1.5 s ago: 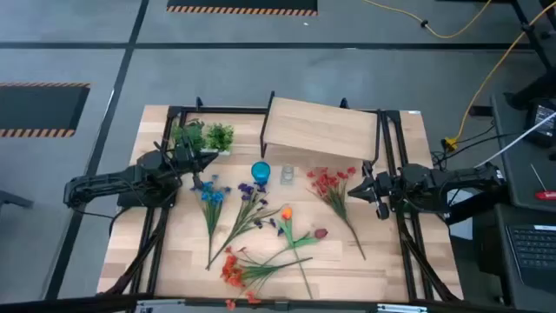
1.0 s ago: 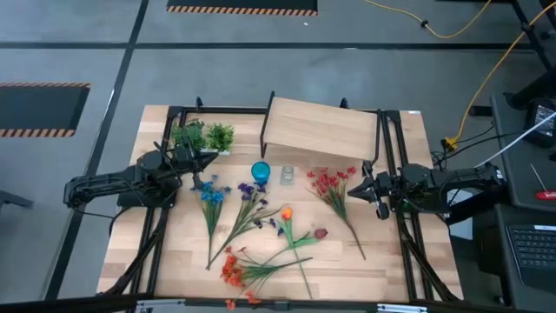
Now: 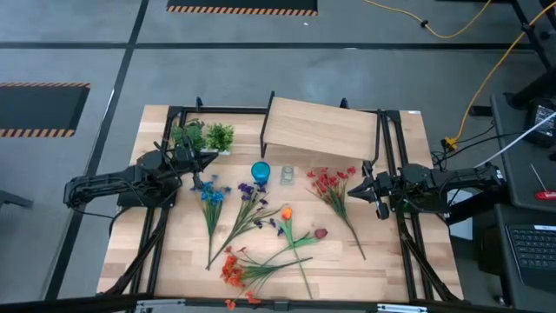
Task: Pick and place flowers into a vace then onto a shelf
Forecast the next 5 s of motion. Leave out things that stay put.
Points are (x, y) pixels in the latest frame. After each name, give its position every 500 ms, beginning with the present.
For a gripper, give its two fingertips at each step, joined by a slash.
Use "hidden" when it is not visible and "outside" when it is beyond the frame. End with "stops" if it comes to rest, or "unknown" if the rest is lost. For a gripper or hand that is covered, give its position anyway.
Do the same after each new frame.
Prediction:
robot's left gripper: (219, 154)/(219, 155) (219, 154)/(219, 155) (219, 154)/(219, 155) (219, 154)/(219, 155) (219, 154)/(219, 155) (219, 154)/(219, 155) (219, 154)/(219, 155) (219, 154)/(219, 154) (220, 162)/(220, 162) (224, 165)/(224, 165) (233, 165)/(233, 165)
robot's right gripper: (349, 195)/(348, 194) (349, 195)/(348, 194) (349, 195)/(348, 194) (349, 195)/(348, 194) (349, 195)/(348, 194) (349, 195)/(348, 194) (349, 195)/(348, 194) (349, 195)/(348, 194) (350, 193)/(349, 192) (345, 189)/(345, 189) (340, 187)/(340, 187)

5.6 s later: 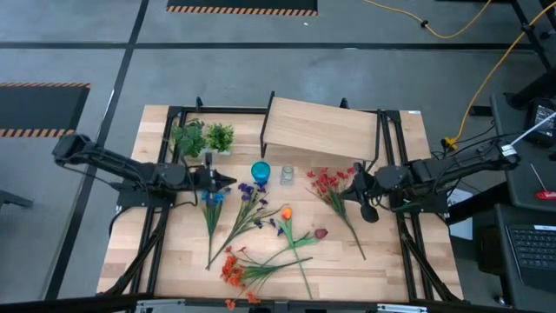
robot's left gripper: (238, 182)/(238, 182) (248, 198)/(248, 198) (249, 204)/(249, 204) stops
robot's right gripper: (338, 199)/(338, 199) (338, 212)/(338, 212) (337, 215)/(337, 215) (337, 215)/(337, 215) (337, 215)/(337, 214) (339, 212)/(341, 207) (338, 214)/(341, 205) (337, 212)/(341, 205) (343, 209)/(348, 203) (342, 213)/(347, 207) (341, 215)/(345, 209)

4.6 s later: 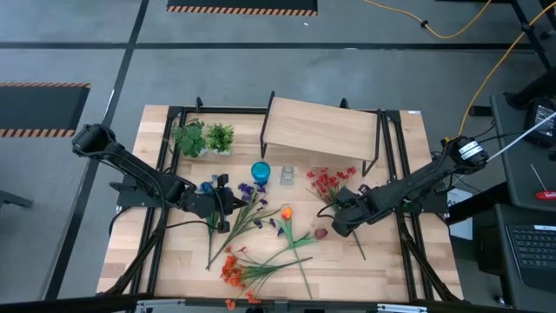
red flower bunch: (334, 193) (330, 196) (326, 198) (324, 199) (321, 195) (315, 178) (301, 172) (285, 169) (284, 167) (288, 148) (289, 142)
robot's left gripper: (248, 204)/(248, 204) (248, 204)/(248, 204) (248, 203)/(248, 203) (248, 203)/(248, 203) (248, 202)/(248, 202) (247, 202)/(247, 202) (247, 202)/(247, 202) (247, 202)/(247, 202) (248, 196)/(248, 196) (249, 191)/(249, 192) (249, 191)/(249, 192)
robot's right gripper: (341, 214)/(346, 208) (340, 215)/(345, 209) (340, 213)/(341, 212) (339, 212)/(339, 212) (341, 207)/(341, 207) (337, 193)/(337, 193) (318, 186)/(318, 186) (299, 180)/(299, 180) (289, 177)/(289, 176) (291, 160)/(291, 160) (294, 154)/(294, 154)

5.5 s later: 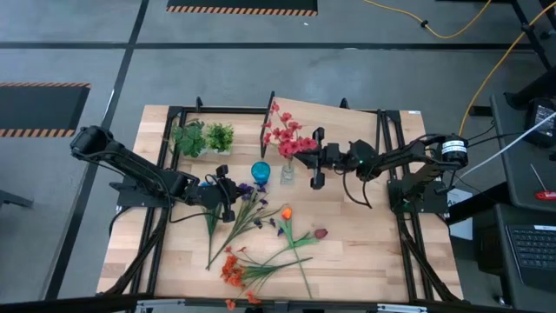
red flower bunch: (288, 140) (280, 143) (273, 147) (271, 151) (268, 156) (267, 162) stops
robot's left gripper: (249, 191)/(249, 192) (249, 191)/(249, 192) (249, 191)/(249, 192) (249, 193)/(249, 193) (249, 193)/(249, 194) (250, 196)/(250, 197) (237, 202)/(237, 202) (221, 219)/(221, 219) (219, 220)/(222, 222) (211, 224)/(220, 227) (208, 234)/(217, 235)
robot's right gripper: (291, 154)/(291, 154) (287, 157)/(287, 157) (284, 162)/(284, 161) (284, 162)/(284, 157) (285, 164)/(285, 157) (296, 165)/(297, 158) (294, 179)/(294, 177) (308, 182)/(308, 181) stops

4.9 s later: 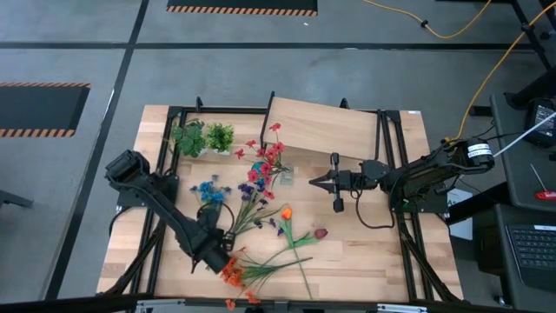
blue flower bunch: (211, 205) (211, 205) (215, 205) (222, 204) (225, 200) (243, 211) (274, 228) (300, 233) (310, 220) (315, 207) (317, 202)
robot's left gripper: (206, 233)/(215, 235) (209, 232)/(217, 233) (210, 235)/(215, 236) (214, 233)/(215, 233) (215, 225)/(215, 226) (228, 241)/(228, 242) (251, 248)/(251, 248) (275, 235)/(275, 236) (295, 211)/(295, 211) (302, 206)/(302, 207) (303, 201)/(302, 201)
robot's right gripper: (309, 183)/(309, 182) (309, 183)/(309, 182) (309, 183)/(309, 182) (309, 183)/(309, 182) (309, 183)/(309, 182) (309, 182)/(309, 181) (312, 188)/(312, 187) (321, 198)/(321, 197) (323, 204)/(323, 203) (321, 203)/(320, 200) (307, 210)/(305, 199)

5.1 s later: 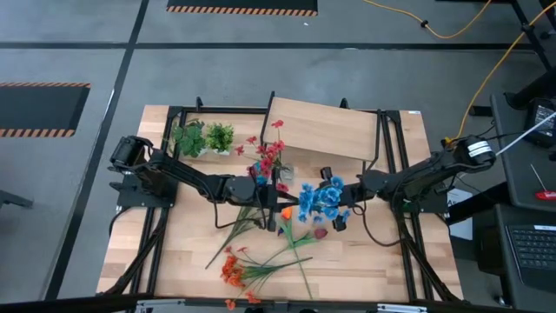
blue flower bunch: (318, 201) (318, 199) (318, 198) (319, 197) (319, 193) (319, 178) (317, 163) (312, 153) (303, 153) (295, 153) (292, 151)
robot's left gripper: (303, 201)/(302, 201) (303, 198)/(303, 199) (303, 196)/(303, 196) (303, 198)/(303, 200) (296, 210)/(296, 218) (279, 223)/(279, 229) (274, 227)/(274, 227) stops
robot's right gripper: (305, 210)/(303, 199) (305, 210)/(302, 199) (304, 205)/(303, 201) (303, 202)/(303, 201) (307, 199)/(307, 199) (306, 183)/(306, 183) (304, 169)/(304, 169) (300, 161)/(300, 161) (294, 162)/(294, 162) (291, 164)/(291, 162) (291, 166)/(292, 159)

